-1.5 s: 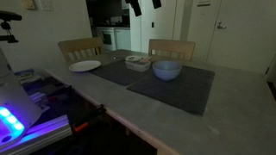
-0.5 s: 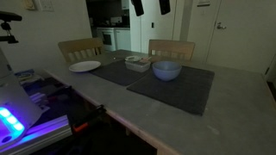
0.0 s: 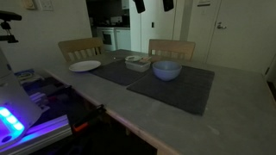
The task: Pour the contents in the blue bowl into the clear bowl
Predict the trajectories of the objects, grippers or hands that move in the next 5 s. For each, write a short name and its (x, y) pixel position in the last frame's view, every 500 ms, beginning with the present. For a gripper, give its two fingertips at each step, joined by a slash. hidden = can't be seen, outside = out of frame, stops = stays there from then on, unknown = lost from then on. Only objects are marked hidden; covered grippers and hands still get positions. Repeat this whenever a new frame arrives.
black robot gripper: (142, 12)/(168, 11) (144, 11)/(172, 10) (146, 10)/(176, 9) (148, 10)/(178, 9) (148, 10)/(178, 9) (148, 17)/(176, 16) (151, 35)/(174, 37) (153, 42)/(173, 45) (157, 43)/(177, 46) (163, 52)/(182, 56) (166, 60)/(184, 66)

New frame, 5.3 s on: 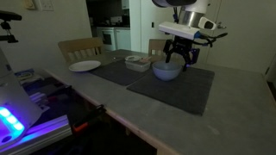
blue bowl: (167, 70) (167, 70) (166, 70) (163, 69) (159, 65) (157, 57) (152, 51) (144, 50) (136, 50) (132, 49) (137, 48)
black robot gripper: (167, 63)/(184, 71) (164, 65)/(179, 74) (168, 69)/(176, 73) (170, 71)/(173, 73) (169, 67)/(171, 68) (167, 56)/(169, 57) (162, 47)/(165, 47) (153, 44)/(155, 44) (143, 41)/(145, 42) (138, 40)/(140, 40) (141, 40)/(143, 40)

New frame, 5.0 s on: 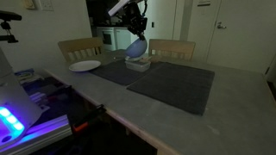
blue bowl: (137, 48) (139, 48) (141, 48) (142, 48) (140, 47) (140, 45) (141, 43) (144, 40) (146, 37) stops
black robot gripper: (141, 40)/(143, 40) (143, 39)/(144, 40) (144, 39)/(145, 39) (143, 39)/(144, 39) (141, 39)/(142, 39) (139, 37)/(140, 38) (140, 36)/(140, 37) (141, 34)/(142, 35) (143, 32)/(144, 33) (144, 31)/(145, 33) (142, 33)/(143, 34)

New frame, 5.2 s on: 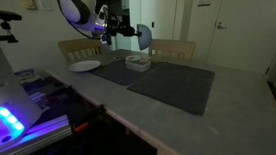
blue bowl: (144, 37) (143, 38) (145, 35) (140, 21) (140, 21) (153, 21) (167, 20) (178, 21) (178, 32) (171, 46) (163, 57)
black robot gripper: (141, 34)/(141, 35) (140, 35)/(140, 36) (141, 32)/(141, 33) (135, 17)/(135, 18) (133, 17)/(134, 19) (146, 16)/(147, 17) (161, 14)/(161, 15) (174, 14)/(175, 15) (178, 25)/(179, 26) (174, 41)/(175, 43) (169, 56)/(169, 58)

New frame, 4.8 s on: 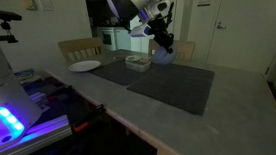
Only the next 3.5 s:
blue bowl: (165, 53) (161, 63) (176, 63) (177, 62) (180, 64) (183, 66) (185, 68) (186, 68)
black robot gripper: (170, 51)/(171, 53) (166, 65)/(167, 67) (181, 61)/(182, 62) (181, 60)/(182, 62) (183, 55)/(188, 57) (184, 49)/(193, 51) (187, 38)/(200, 37) (189, 29)/(204, 25)

